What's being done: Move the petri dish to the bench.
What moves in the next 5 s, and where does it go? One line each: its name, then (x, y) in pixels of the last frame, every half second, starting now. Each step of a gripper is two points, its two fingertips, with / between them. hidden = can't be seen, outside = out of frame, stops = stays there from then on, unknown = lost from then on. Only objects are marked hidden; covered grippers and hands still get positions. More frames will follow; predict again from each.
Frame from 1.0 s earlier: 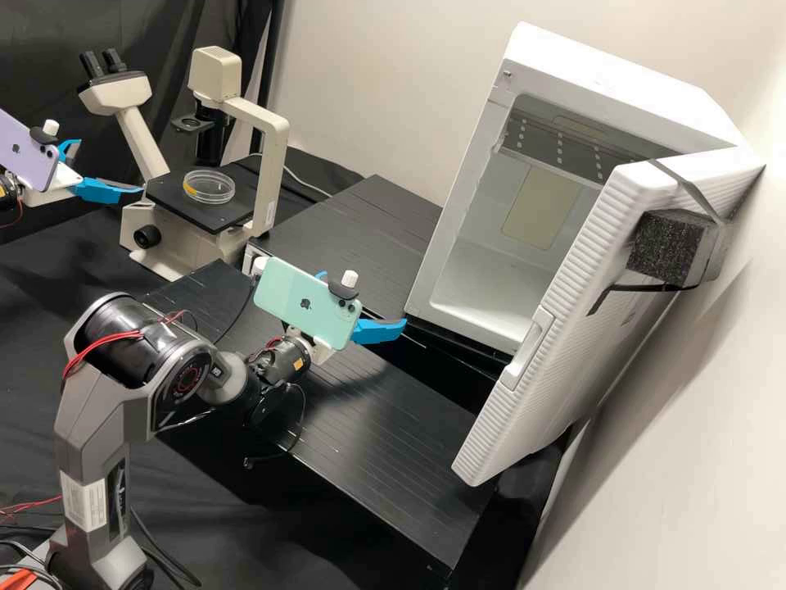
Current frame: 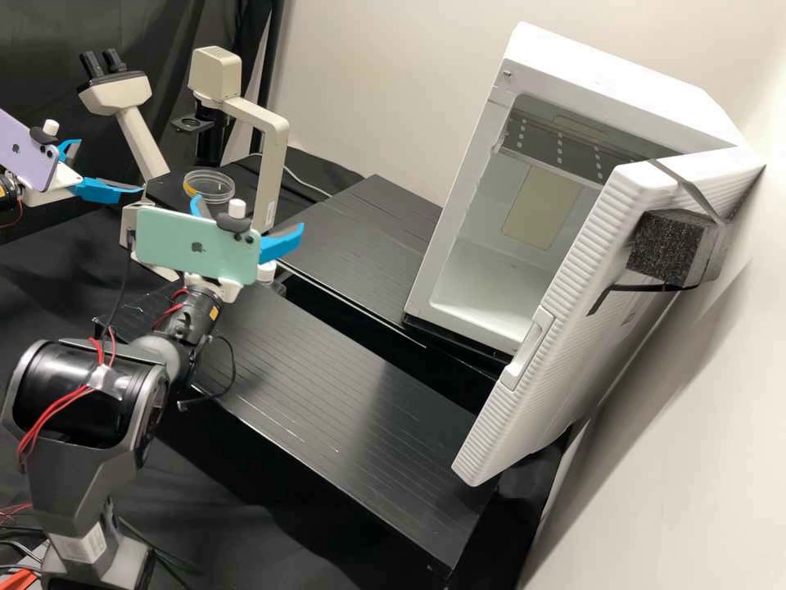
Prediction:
robot's right gripper: (302, 230)/(187, 199) (258, 183)/(144, 159) (236, 184)/(128, 167) (241, 175)/(137, 151) (249, 191)/(151, 172) (254, 186)/(158, 167) (249, 195)/(155, 160) (243, 197)/(148, 172) (255, 201)/(164, 172) stops

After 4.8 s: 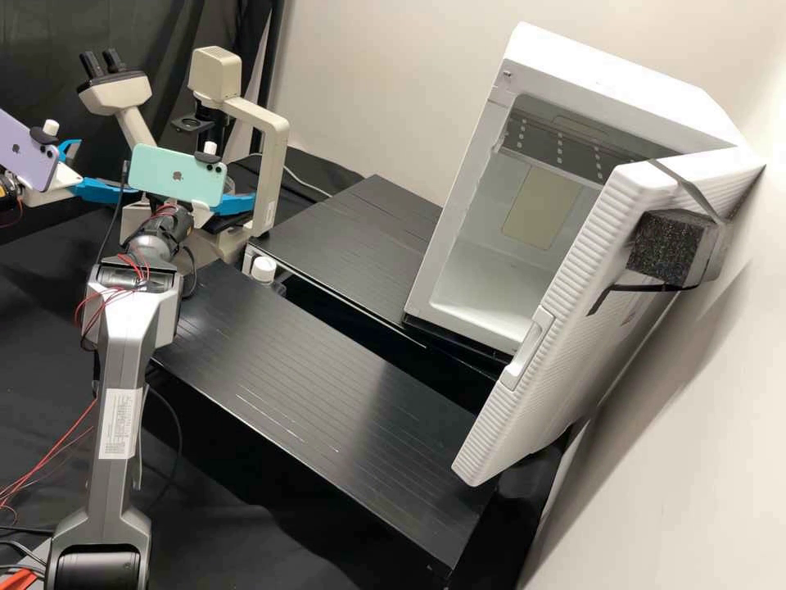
clear petri dish: (209, 187) (212, 187) (214, 187) (217, 187) (220, 193) (223, 199) (226, 205) (235, 224) (261, 274) (287, 324) (313, 368)
robot's right gripper: (253, 198)/(163, 171) (242, 190)/(184, 173) (245, 196)/(187, 178) (248, 197)/(191, 179) (249, 204)/(192, 183) (252, 201)/(192, 177) (264, 206)/(200, 183) (268, 235)/(198, 214) (317, 324)/(248, 288) (336, 362)/(274, 318) (355, 405)/(264, 334)

